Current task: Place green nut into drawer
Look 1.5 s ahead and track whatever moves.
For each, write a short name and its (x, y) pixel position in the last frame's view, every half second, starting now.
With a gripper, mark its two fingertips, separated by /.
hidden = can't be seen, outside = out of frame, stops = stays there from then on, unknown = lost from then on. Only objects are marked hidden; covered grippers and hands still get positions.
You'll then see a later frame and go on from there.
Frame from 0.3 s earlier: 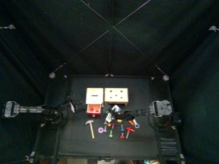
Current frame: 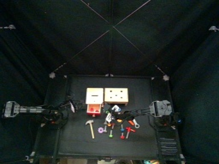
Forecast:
green nut: (107, 112) (105, 112) (101, 112) (96, 111)
robot's right gripper: (105, 115)/(108, 110) (103, 116)/(106, 111) (96, 114)/(99, 109) (92, 113)/(95, 108)

